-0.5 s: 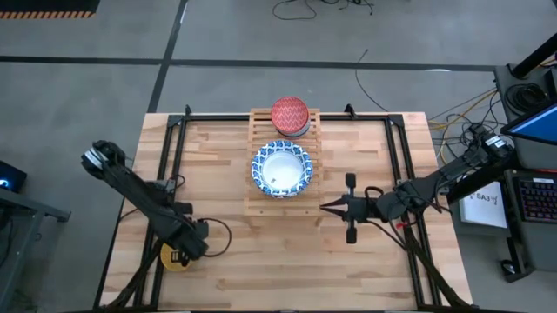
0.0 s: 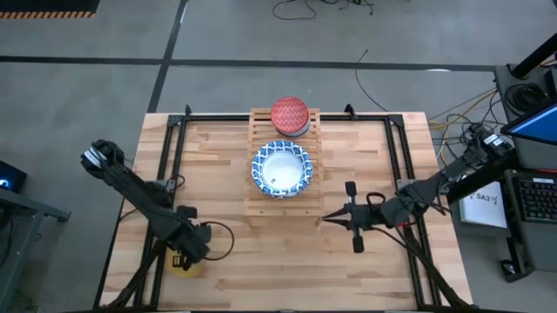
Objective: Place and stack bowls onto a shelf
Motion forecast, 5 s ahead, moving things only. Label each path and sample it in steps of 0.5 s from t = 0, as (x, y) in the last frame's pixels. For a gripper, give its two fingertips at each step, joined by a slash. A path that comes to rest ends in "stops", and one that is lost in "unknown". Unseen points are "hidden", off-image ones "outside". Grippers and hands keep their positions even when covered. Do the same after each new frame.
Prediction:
yellow patterned bowl: (184, 261) (206, 202) (228, 143) (246, 123) (264, 112) (281, 102) (284, 107) (287, 112) stops
robot's left gripper: (189, 241)/(189, 242) (213, 206)/(213, 206) (219, 128)/(219, 129) (233, 95)/(233, 96) (253, 88)/(253, 88) (270, 93)/(270, 93) (275, 100)/(275, 101) (276, 104)/(277, 104) (276, 104)/(277, 104) (275, 103)/(279, 105) (269, 103)/(273, 108)

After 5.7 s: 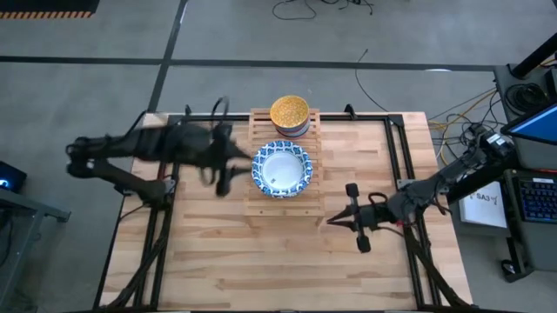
robot's left gripper: (255, 154)/(256, 163) (230, 183)/(228, 192) (210, 176)/(210, 180) (210, 179)/(210, 179) (219, 194)/(219, 194) (222, 179)/(222, 179) stops
robot's right gripper: (326, 222)/(326, 222) (321, 202)/(321, 202) (339, 192)/(339, 192) (361, 181)/(361, 181) (355, 189)/(355, 189) (351, 192)/(351, 192) stops

